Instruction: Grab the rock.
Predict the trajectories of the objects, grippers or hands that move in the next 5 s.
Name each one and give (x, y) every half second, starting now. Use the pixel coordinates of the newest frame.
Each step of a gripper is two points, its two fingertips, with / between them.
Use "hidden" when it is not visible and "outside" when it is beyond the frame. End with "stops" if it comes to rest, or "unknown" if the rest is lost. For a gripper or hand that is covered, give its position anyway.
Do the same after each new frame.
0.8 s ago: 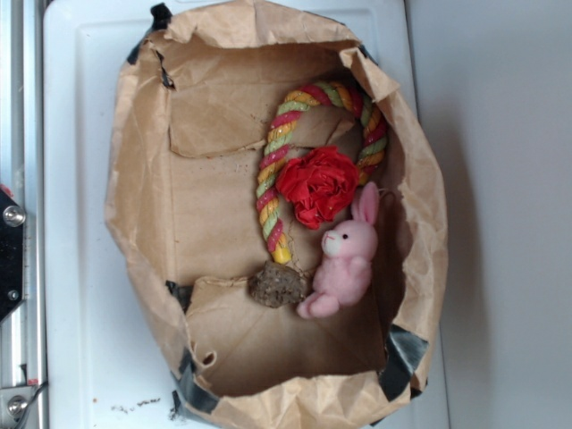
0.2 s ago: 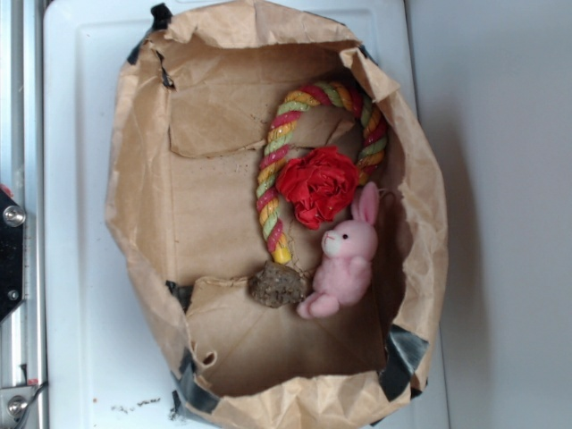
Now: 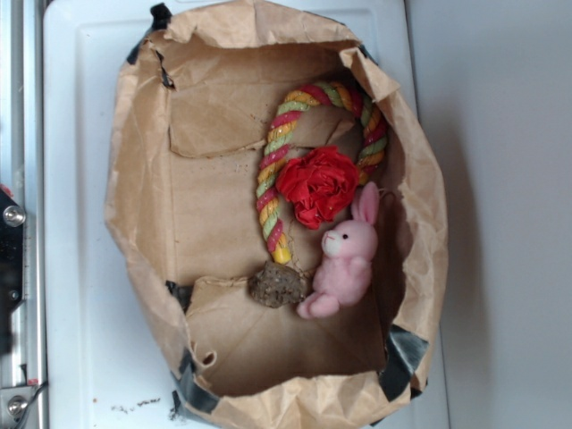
black robot gripper: outside (146, 266)/(134, 420) (199, 260)/(189, 414) (255, 252)/(247, 403) (284, 241)/(275, 386) (292, 206)/(286, 343) (287, 181)/(282, 308) (282, 191)/(275, 313) (282, 199)/(272, 319) (278, 207)/(265, 325) (278, 226)/(264, 332)

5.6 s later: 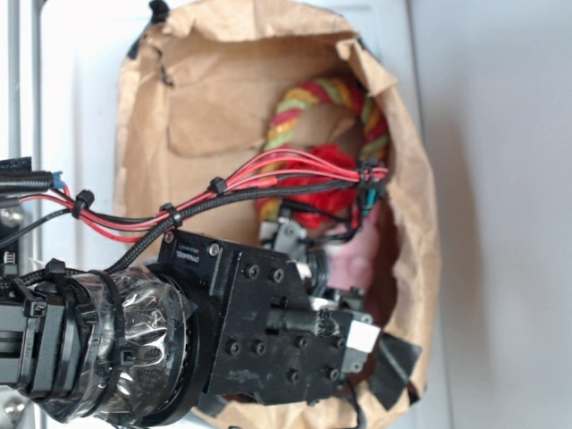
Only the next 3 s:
black robot gripper: (279, 248)/(263, 341) (281, 258)/(266, 335) (285, 270)/(272, 323) (288, 275)/(276, 315) (281, 254)/(271, 297) (272, 228)/(265, 274) (263, 202)/(259, 252)

